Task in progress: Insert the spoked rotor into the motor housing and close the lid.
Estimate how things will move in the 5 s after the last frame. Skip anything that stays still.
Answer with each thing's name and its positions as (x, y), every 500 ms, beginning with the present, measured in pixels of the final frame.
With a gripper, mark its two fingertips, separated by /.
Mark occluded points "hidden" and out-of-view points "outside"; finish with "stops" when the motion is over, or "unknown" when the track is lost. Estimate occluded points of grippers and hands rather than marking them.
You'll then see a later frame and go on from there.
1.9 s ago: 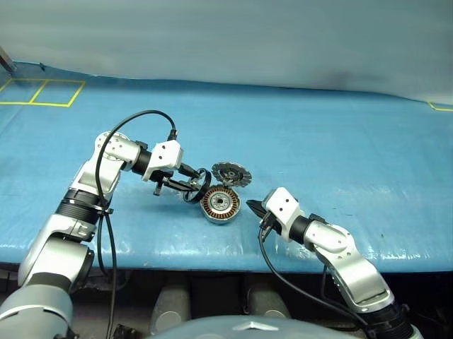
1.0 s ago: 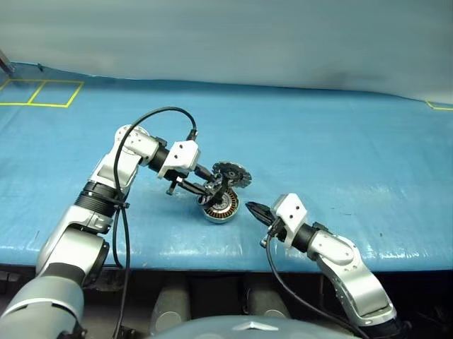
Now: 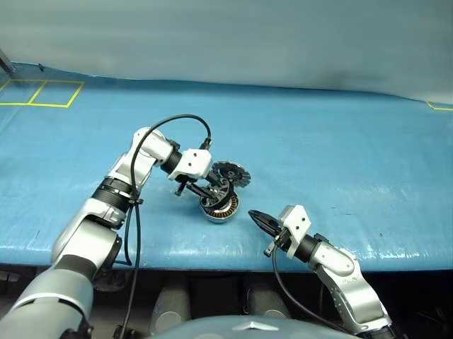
round metal housing lid: (231, 174) (231, 174) (231, 174) (231, 174) (231, 174) (231, 174) (231, 174) (228, 175) (222, 183) (217, 195) (215, 201)
left gripper: (221, 185)/(216, 198) (216, 183)/(214, 199) (212, 181)/(213, 200) (207, 181)/(212, 202) (202, 181)/(208, 201) (201, 182)/(207, 202) (203, 188)/(209, 209) (203, 195)/(208, 217) (199, 199)/(203, 220) (194, 200)/(198, 220) (192, 200)/(197, 220)
right gripper: (249, 210)/(248, 213) (243, 205)/(242, 208) (236, 200)/(235, 203) (229, 196)/(228, 199) (228, 196)/(227, 199) (241, 193)/(240, 195) (256, 183)/(256, 185) (243, 167)/(241, 170) (223, 169)/(221, 172) (216, 186)/(214, 189) (215, 194)/(211, 200)

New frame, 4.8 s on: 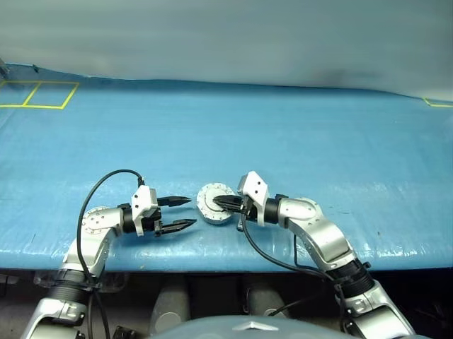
left gripper: (192, 200)/(197, 220) (193, 199)/(198, 220) (195, 198)/(200, 220) (195, 198)/(201, 220) (195, 198)/(201, 220) (195, 197)/(200, 217) (196, 194)/(201, 205) (200, 196)/(200, 199) stops
right gripper: (214, 198)/(212, 200) (218, 188)/(209, 201) (220, 181)/(206, 203) (218, 185)/(205, 206) (217, 186)/(204, 206) (216, 186)/(203, 206) (214, 187)/(202, 206) (215, 186)/(202, 207) (223, 177)/(205, 201) (230, 190)/(222, 202) (233, 198)/(235, 202)

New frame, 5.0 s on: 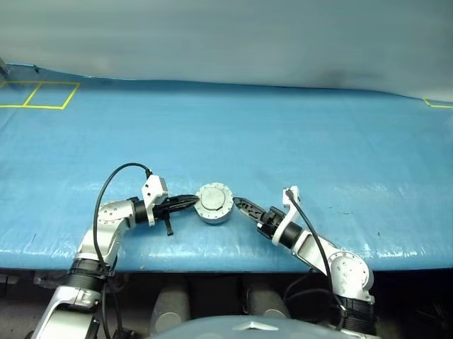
round motor housing: (214, 204) (214, 203) (213, 202) (216, 194) (229, 160) (222, 152) (210, 157) (210, 158) (210, 162) (186, 158) (163, 153)
round metal housing lid: (214, 200) (214, 199) (213, 198) (216, 190) (229, 157) (222, 150) (209, 156) (210, 157) (210, 161) (186, 155) (162, 149)
left gripper: (199, 197)/(200, 200) (198, 193)/(199, 195) (197, 188)/(198, 190) (196, 180)/(199, 182) (200, 160)/(208, 164) (213, 153)/(214, 161) (217, 145)/(216, 155) (215, 146)/(214, 155) (215, 150)/(214, 158) (178, 145)/(179, 152) (141, 140)/(144, 146)
right gripper: (233, 198)/(235, 202) (231, 197)/(233, 202) (229, 196)/(231, 202) (231, 189)/(232, 196) (244, 158)/(245, 165) (239, 149)/(240, 157) (227, 153)/(229, 161) (227, 153)/(229, 161) (224, 152)/(228, 162) (228, 163)/(225, 176) (232, 175)/(221, 189)

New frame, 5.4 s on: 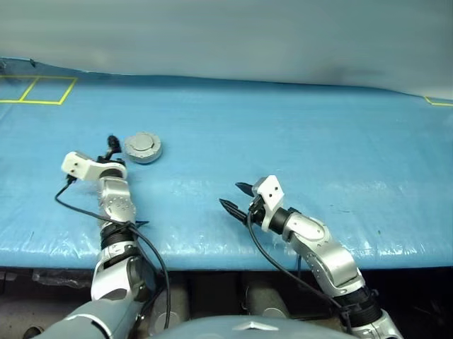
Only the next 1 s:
left gripper: (112, 136)/(115, 141) (149, 113)/(176, 120) (212, 186)/(222, 215)
right gripper: (235, 184)/(219, 199) (253, 178)/(236, 193) (272, 178)/(251, 199)

